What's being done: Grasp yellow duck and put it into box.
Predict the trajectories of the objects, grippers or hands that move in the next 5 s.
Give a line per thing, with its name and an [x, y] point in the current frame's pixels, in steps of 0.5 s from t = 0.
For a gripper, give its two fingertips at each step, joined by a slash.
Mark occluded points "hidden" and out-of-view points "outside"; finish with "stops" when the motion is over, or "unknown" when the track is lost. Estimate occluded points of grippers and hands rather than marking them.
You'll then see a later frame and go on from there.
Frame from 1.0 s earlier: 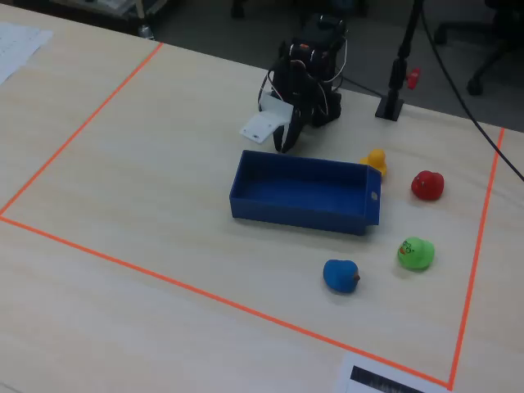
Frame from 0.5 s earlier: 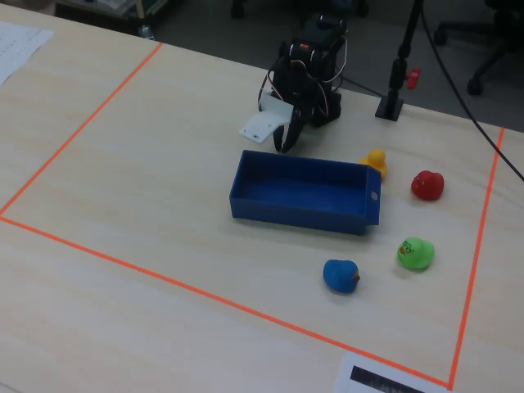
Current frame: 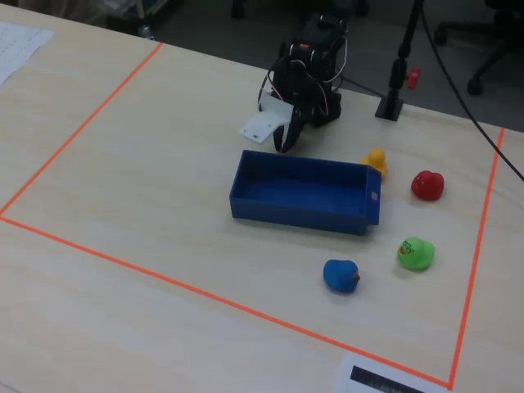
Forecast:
gripper: [280, 152]/[280, 152] [280, 152]/[280, 152] [281, 153]/[281, 153] [278, 129]/[294, 137] [296, 105]/[329, 116] [330, 109]/[367, 117] [353, 123]/[390, 129] [359, 138]/[397, 142] [366, 149]/[405, 152] [357, 157]/[395, 161] [358, 158]/[393, 162]

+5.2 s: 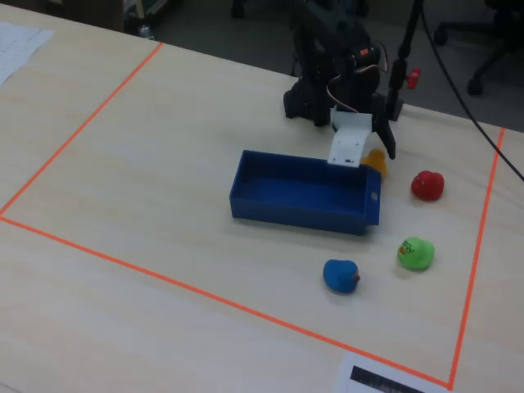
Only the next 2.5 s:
yellow rubber duck: [374, 165] [361, 158] [347, 147] [326, 168] [298, 191] [274, 197]
gripper: [360, 160]/[389, 163] [359, 156]/[363, 156] [355, 126]/[358, 126] [319, 161]/[323, 162] [312, 154]/[334, 159] [290, 142]/[290, 142]

